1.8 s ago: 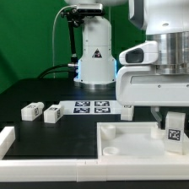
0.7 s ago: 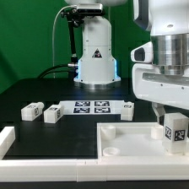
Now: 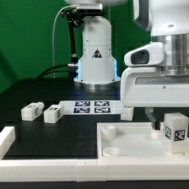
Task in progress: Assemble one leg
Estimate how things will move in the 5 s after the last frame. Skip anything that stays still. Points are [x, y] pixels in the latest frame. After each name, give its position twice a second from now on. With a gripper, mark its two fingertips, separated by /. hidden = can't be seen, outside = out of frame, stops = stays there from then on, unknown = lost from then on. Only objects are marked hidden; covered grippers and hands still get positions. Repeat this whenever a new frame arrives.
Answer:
robot gripper: [157, 129]/[187, 132] [159, 133]/[187, 129] [166, 132]/[185, 130] [164, 129]/[184, 133] [163, 127]/[183, 136] [159, 128]/[187, 136] [156, 131]/[187, 133] [156, 134]/[187, 130] [155, 133]/[187, 131] [161, 132]/[187, 131] [164, 132]/[187, 132]

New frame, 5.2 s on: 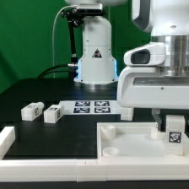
robot gripper: [164, 131]/[187, 132] [163, 129]/[185, 135] [163, 126]/[184, 137] [160, 128]/[187, 136] [159, 132]/[187, 131] [161, 134]/[187, 129] [167, 133]/[185, 131] [162, 129]/[183, 134] [166, 127]/[180, 136] [162, 129]/[184, 133] [158, 131]/[187, 130]

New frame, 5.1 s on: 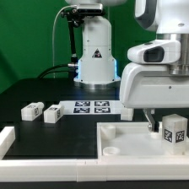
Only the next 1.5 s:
white table leg with tags: [174, 135] [169, 134] [163, 134] [158, 134]
white square tabletop: [141, 144] [137, 143] [132, 141] [128, 139]
robot gripper: [157, 132]/[187, 129] [153, 130]/[183, 131] [149, 129]/[177, 133] [146, 127]/[171, 135]

